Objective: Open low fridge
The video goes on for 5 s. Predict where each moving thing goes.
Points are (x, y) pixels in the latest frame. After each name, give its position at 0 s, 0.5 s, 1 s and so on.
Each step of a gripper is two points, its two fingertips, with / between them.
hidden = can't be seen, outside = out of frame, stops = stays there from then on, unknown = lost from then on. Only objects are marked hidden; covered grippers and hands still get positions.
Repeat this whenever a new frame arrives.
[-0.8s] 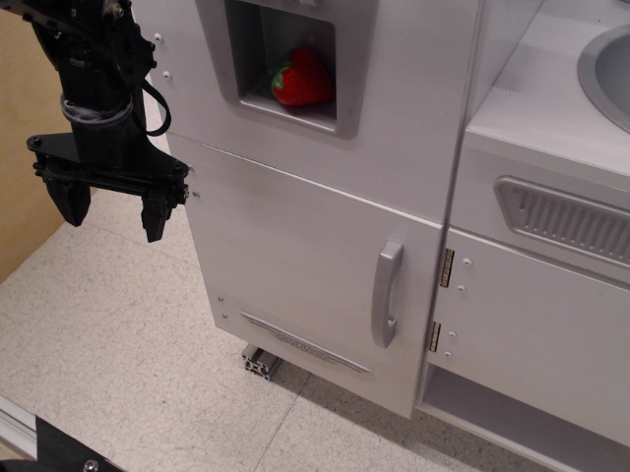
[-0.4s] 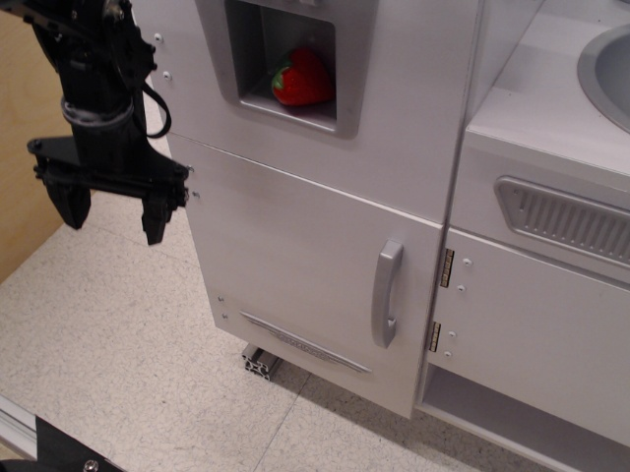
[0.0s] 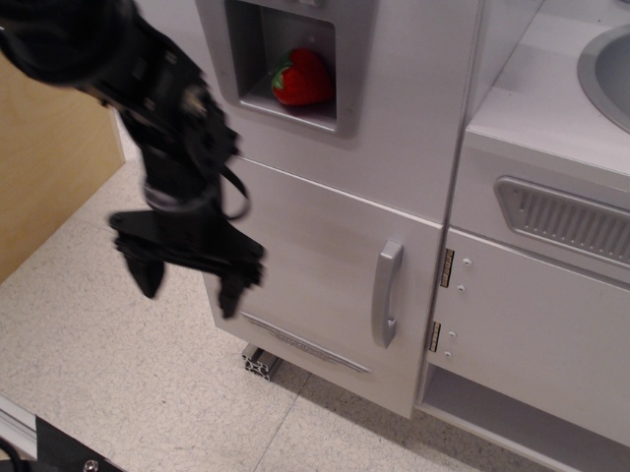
white lower fridge door: (309, 272) (309, 272) (309, 272) (309, 272) (303, 280) (282, 298) (261, 313) (258, 315) (258, 315) (243, 318) (167, 336)
black robot gripper: (150, 298)/(227, 318) (249, 308)/(325, 332) (298, 306)/(360, 328) (347, 304)/(395, 325) (343, 322)/(373, 335) (287, 337)/(316, 352) (234, 312)/(289, 336) (280, 256)/(354, 282) (318, 285)/(389, 313) (289, 317)/(354, 348) (201, 348)/(260, 384)

